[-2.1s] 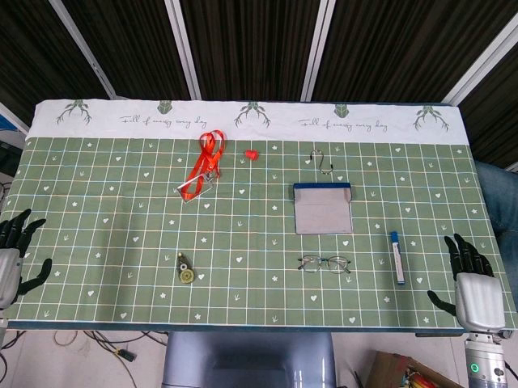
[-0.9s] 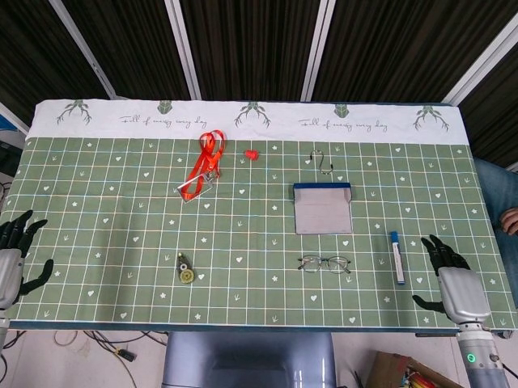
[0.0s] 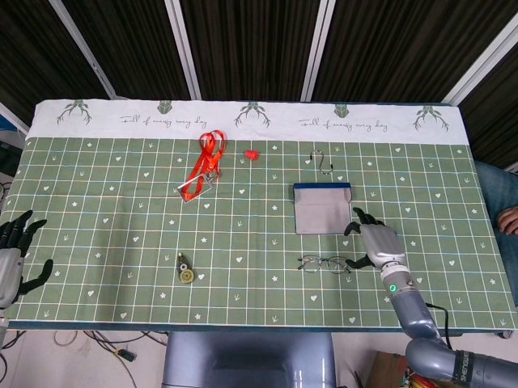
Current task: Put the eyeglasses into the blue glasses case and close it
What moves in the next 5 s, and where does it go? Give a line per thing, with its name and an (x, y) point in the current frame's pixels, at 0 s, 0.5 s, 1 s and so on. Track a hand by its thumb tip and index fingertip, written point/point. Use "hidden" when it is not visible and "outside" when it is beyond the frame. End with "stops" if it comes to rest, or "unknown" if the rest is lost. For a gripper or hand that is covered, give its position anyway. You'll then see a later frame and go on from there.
thin-framed eyeglasses: (324, 264) (324, 264) (324, 264) (324, 264) (324, 264) (325, 263) (324, 261) (323, 260) (322, 254) (323, 232) (325, 210)
right robot hand: (346, 261)/(346, 234) (333, 264)/(334, 242) (324, 266)/(326, 250) (324, 264)/(328, 254) (324, 261)/(328, 256) (325, 259)/(327, 257) (324, 257)/(325, 255) (323, 257)/(325, 254) (322, 252)/(325, 249) (323, 231)/(326, 228) (325, 209)/(327, 206)

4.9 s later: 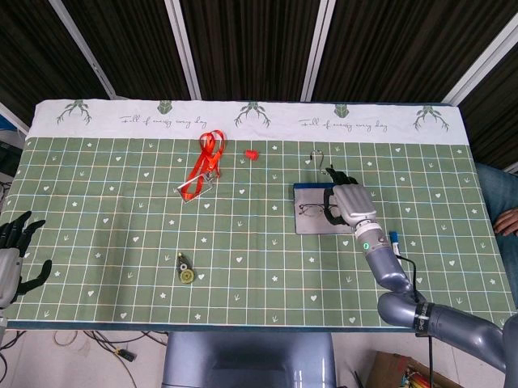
thin-framed eyeglasses: (325, 211) (325, 205) (325, 203) (321, 200) (321, 197) stops
right robot hand: (325, 210)/(327, 208) (325, 204)/(326, 201) (325, 201)/(325, 199) (321, 199)/(322, 196) (321, 196)/(321, 194) (321, 197)/(319, 188) (321, 197)/(315, 173) (323, 212)/(323, 199) (335, 244)/(328, 210) (336, 247)/(328, 212) (329, 241)/(322, 211)

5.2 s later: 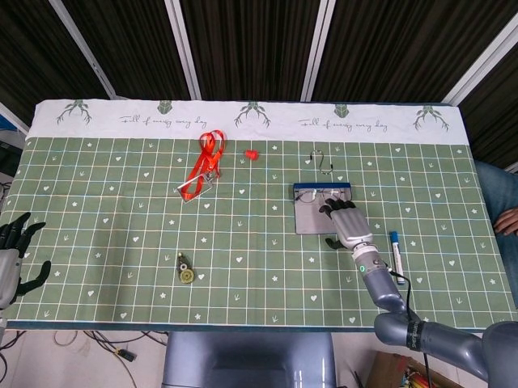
thin-framed eyeglasses: (320, 196) (320, 196) (320, 196) (320, 195) (320, 192) (319, 184) stops
blue glasses case: (322, 209) (322, 209) (322, 208) (322, 207) (323, 203) (322, 192) (322, 186) stops
right robot hand: (326, 239)/(320, 211) (324, 236)/(318, 211) (323, 234)/(318, 211) (324, 232)/(319, 212) (324, 227)/(319, 212) (325, 213)/(321, 202) (325, 202)/(322, 194) (324, 199)/(323, 194) (322, 203)/(321, 198) stops

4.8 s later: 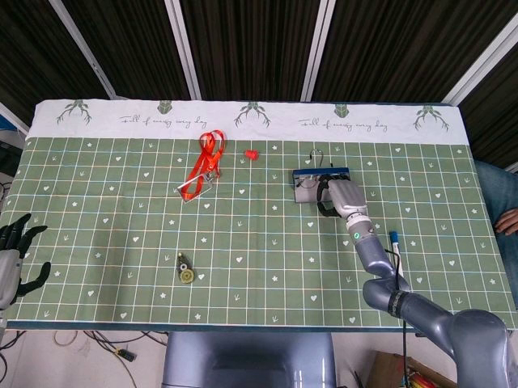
thin-framed eyeglasses: (319, 181) (319, 183) (316, 200) (317, 209) (315, 209) hidden hidden hidden hidden hidden hidden
blue glasses case: (321, 185) (321, 187) (316, 202) (317, 210) (316, 209) (315, 206) (316, 203) (319, 202) (323, 199) stops
right robot hand: (319, 202)/(319, 200) (317, 202)/(318, 200) (319, 217)/(319, 213) (320, 220)/(320, 215) (313, 214)/(313, 208) (312, 205)/(312, 199) (313, 198)/(314, 193) (315, 195)/(316, 191) (320, 192)/(321, 187) (326, 192)/(321, 171) (328, 195)/(322, 166)

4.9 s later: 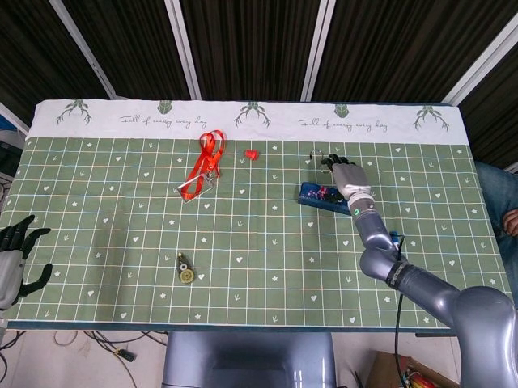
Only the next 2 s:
right robot hand: (328, 190)/(321, 163) (329, 214)/(325, 178) (328, 212)/(326, 183) (330, 211)/(326, 182) (329, 216)/(325, 171)

